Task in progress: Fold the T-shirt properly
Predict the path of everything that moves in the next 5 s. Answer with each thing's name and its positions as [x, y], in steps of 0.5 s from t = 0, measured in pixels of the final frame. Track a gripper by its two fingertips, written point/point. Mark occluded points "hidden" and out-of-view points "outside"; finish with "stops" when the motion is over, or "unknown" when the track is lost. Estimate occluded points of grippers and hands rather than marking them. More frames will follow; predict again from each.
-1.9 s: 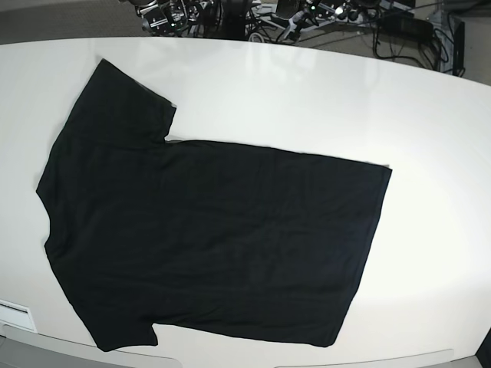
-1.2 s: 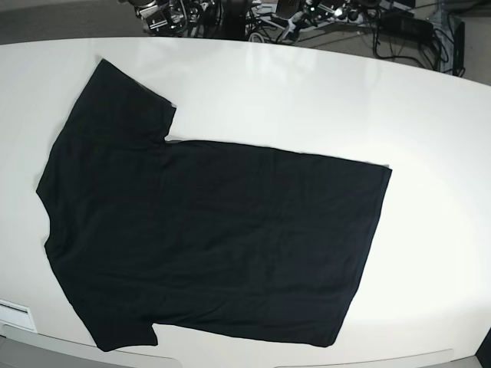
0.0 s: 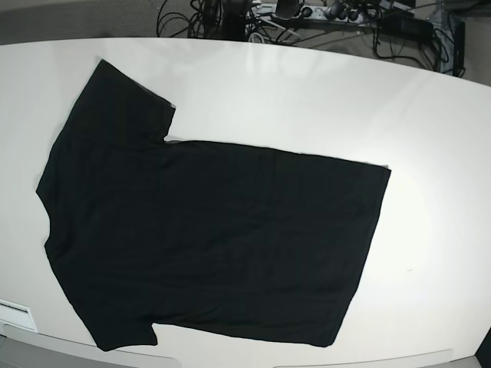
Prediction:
black T-shirt: [195, 225] [195, 225] [195, 225] [195, 226] [194, 227] [195, 223] [196, 193] [197, 160] [197, 176] [196, 186] [196, 188]
robot's left gripper: outside [368, 88]/[368, 87] [383, 134]/[383, 133] [365, 169]/[367, 142] [356, 156]/[356, 155] [355, 152]/[355, 151] [375, 103]/[375, 102] [391, 65]/[392, 64] [371, 141]/[371, 140] [363, 178]/[363, 177] [366, 195]/[362, 189]
robot's right gripper: outside [134, 26]/[133, 27] [160, 87]/[158, 88] [157, 83]/[156, 84] [162, 81]/[134, 100] [124, 106]/[122, 108] [93, 80]/[90, 82] [90, 25]/[87, 27] [96, 105]/[93, 107] [103, 153]/[100, 155] [102, 169]/[96, 172]

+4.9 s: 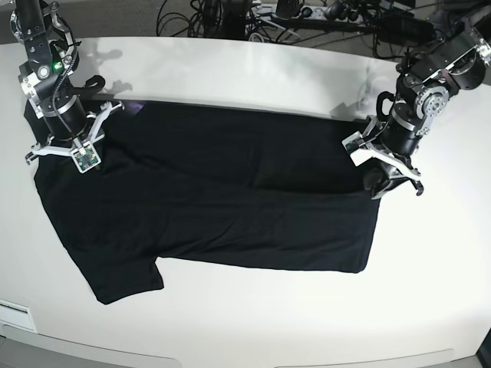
black T-shirt: [196, 188] [196, 188] [196, 188] [196, 190] [202, 165] [202, 140] [203, 132] stops
robot's left gripper: [366, 195]/[361, 186] [362, 190]/[362, 190] [357, 189]/[356, 188] [333, 189]/[332, 188] [342, 150]/[341, 149] [349, 112]/[349, 112] [347, 115]/[347, 114] [389, 192]/[388, 191] [409, 207]/[393, 209] [359, 203]/[349, 204] [355, 200]/[354, 200]
robot's right gripper: [101, 172]/[93, 177] [93, 172]/[92, 173] [70, 177]/[69, 177] [95, 146]/[94, 147] [102, 113]/[101, 113] [98, 74]/[96, 75] [94, 73]/[93, 73] [79, 105]/[70, 108] [86, 102]/[62, 111] [85, 111]/[62, 120] [78, 198]/[54, 201]

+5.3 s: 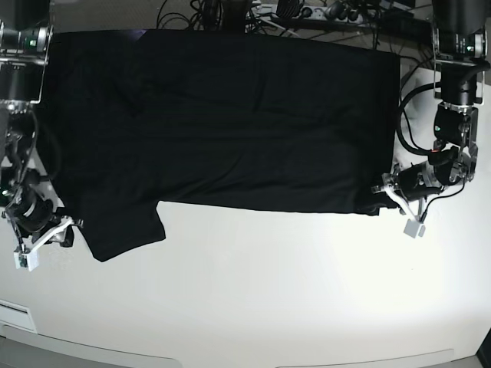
black T-shirt: [203, 128] [203, 128] [203, 128] [208, 125] [213, 117] [220, 105] [219, 99] [217, 94] stops
robot's left gripper: [355, 200]/[355, 200] [356, 200]/[355, 200] [355, 200]/[354, 200] [351, 216]/[350, 215] [341, 192]/[340, 191] [369, 177]/[368, 176] [379, 166]/[378, 165] [367, 121]/[366, 120] [372, 108]/[364, 85] [370, 116]/[361, 94] [398, 169]/[381, 150]
robot's right gripper: [74, 246]/[55, 243] [77, 235]/[66, 227] [99, 233]/[98, 233] [101, 223]/[100, 224] [80, 171]/[78, 173] [69, 143]/[67, 144] [72, 135]/[71, 137] [69, 133]/[68, 134] [79, 118]/[60, 139] [107, 135]/[107, 135] [99, 119]/[98, 119]

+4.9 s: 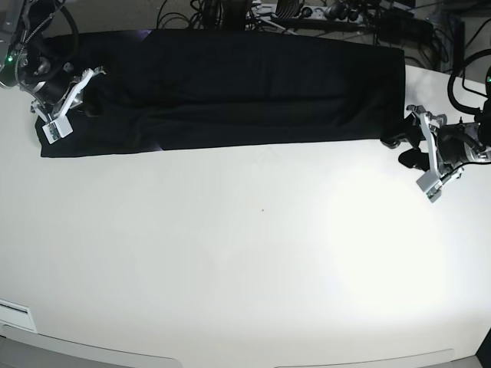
black T-shirt: [215, 92] [215, 92] [211, 107] [211, 107] [210, 112] [196, 123] [163, 124] [163, 124] [162, 124] [170, 125] [212, 129]
robot's left gripper: [394, 161]/[378, 142] [407, 179]/[388, 163] [407, 178]/[388, 163] [407, 177]/[388, 162] [407, 177]/[388, 162] [410, 176]/[390, 161] [412, 176]/[392, 163] [399, 144]/[382, 144] [327, 112]/[312, 112] [302, 125]/[300, 125] [375, 157]/[373, 157]
robot's right gripper: [102, 118]/[101, 118] [95, 115]/[94, 115] [83, 167]/[82, 167] [86, 199]/[84, 199] [116, 143]/[115, 143] [88, 162]/[87, 163] [44, 180]/[43, 179] [51, 206]/[36, 203] [53, 210]/[38, 209] [50, 217]/[36, 216] [91, 219]/[89, 219]

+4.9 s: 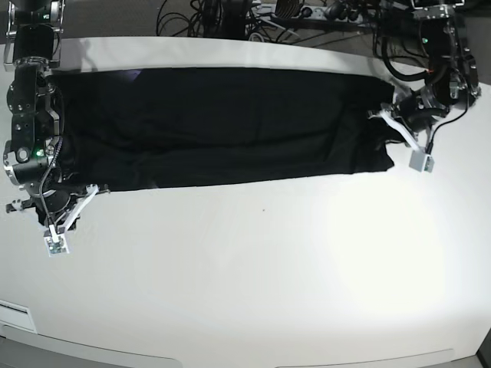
black T-shirt: [207, 127] [230, 136] [215, 140] [195, 141] [186, 140] [185, 140] [184, 140] [186, 132] [188, 127] [196, 128] [198, 129]
robot's left gripper: [363, 147]/[360, 147] [389, 172]/[386, 171] [362, 175]/[360, 173] [281, 166]/[279, 164] [240, 166]/[238, 164] [233, 181]/[230, 178] [233, 178]/[216, 164] [256, 175]/[255, 175] [269, 161]/[269, 161] [286, 164]/[286, 164] [286, 163]/[286, 163]
robot's right gripper: [69, 235]/[68, 236] [112, 160]/[111, 160] [118, 142]/[117, 143] [119, 142]/[118, 142] [119, 142]/[118, 142] [119, 141]/[118, 141] [120, 141]/[115, 142] [121, 138]/[115, 140] [71, 179]/[49, 182] [66, 130]/[52, 125] [92, 113]/[85, 109]

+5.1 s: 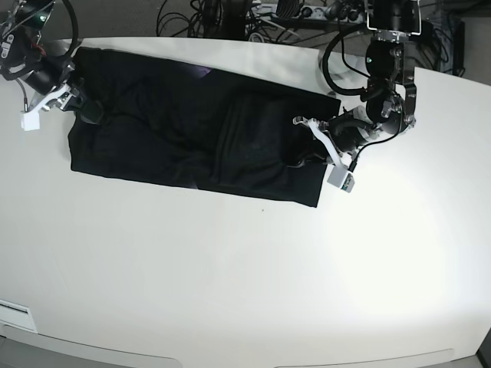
black T-shirt: [198, 129] [199, 129] [117, 133] [136, 143] [168, 141] [179, 145] [175, 143] [175, 144] [180, 151] [196, 174] [196, 176]
robot's left gripper: [286, 163]/[286, 163] [282, 160]/[282, 160] [273, 169]/[265, 162] [273, 163]/[265, 156] [273, 164]/[265, 157] [273, 166]/[265, 158] [226, 138]/[226, 138] [171, 97]/[171, 97] [224, 149]/[224, 149] [239, 194]/[239, 194] [248, 196]/[248, 195]
robot's right gripper: [102, 114]/[94, 111] [114, 126]/[113, 126] [46, 153]/[42, 154] [92, 169]/[89, 170] [156, 165]/[153, 166] [237, 177]/[211, 204] [166, 228]/[165, 229] [161, 226]/[160, 226] [122, 167]/[121, 167] [135, 119]/[134, 119] [110, 185]/[109, 185]

